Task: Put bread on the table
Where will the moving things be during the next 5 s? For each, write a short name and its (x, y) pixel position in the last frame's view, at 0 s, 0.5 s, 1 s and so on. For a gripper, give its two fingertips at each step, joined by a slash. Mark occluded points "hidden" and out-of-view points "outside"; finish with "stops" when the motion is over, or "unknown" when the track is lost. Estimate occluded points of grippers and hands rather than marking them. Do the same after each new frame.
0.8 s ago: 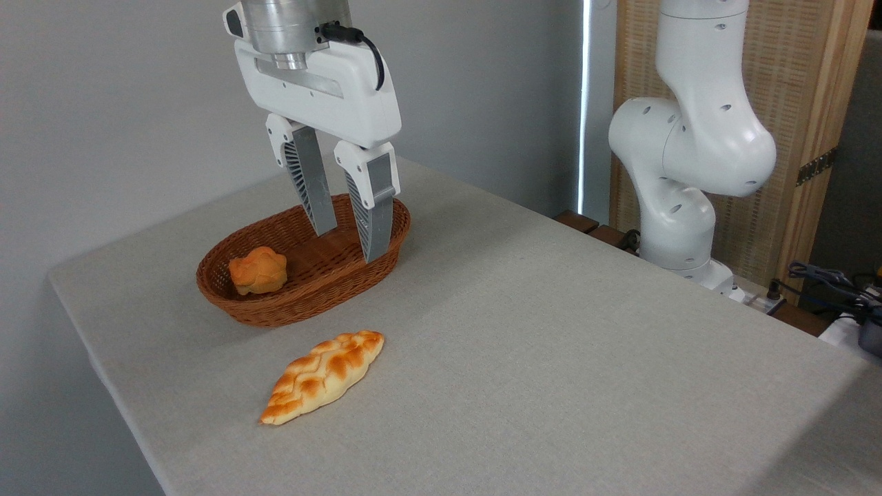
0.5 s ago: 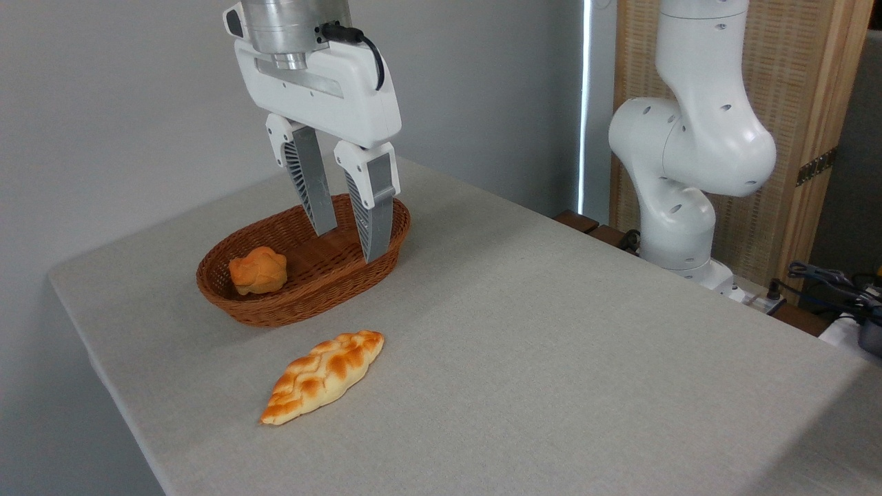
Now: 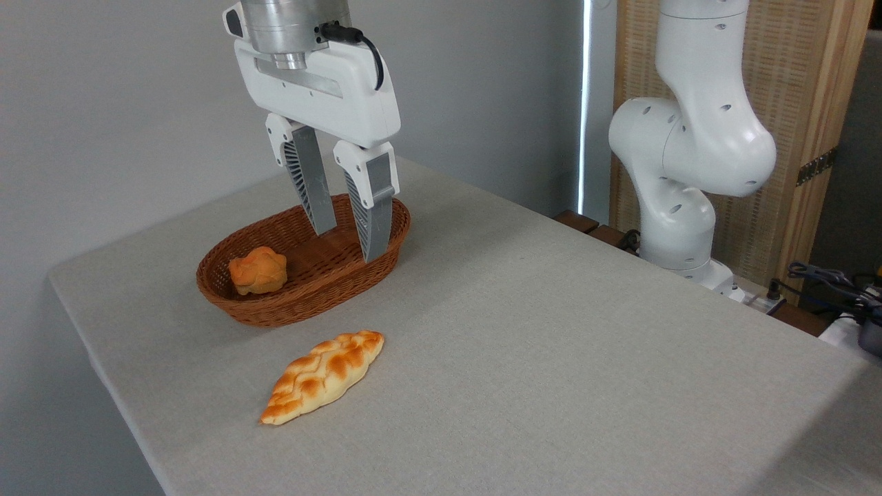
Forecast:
small round bread roll: (258, 271) (258, 271) (258, 271) (257, 268) (257, 267) (259, 269) (258, 258) (293, 255) (381, 264) (415, 279) (430, 298)
robot gripper: (327, 230)/(375, 258) (302, 209)/(340, 236) (252, 220)/(284, 248) (254, 243)/(283, 270) (257, 262)/(281, 287) (257, 265)/(275, 281) (256, 252)/(275, 265) (292, 249)/(308, 261) (383, 261)/(391, 272) (418, 282)/(426, 295) (427, 294)/(435, 314)

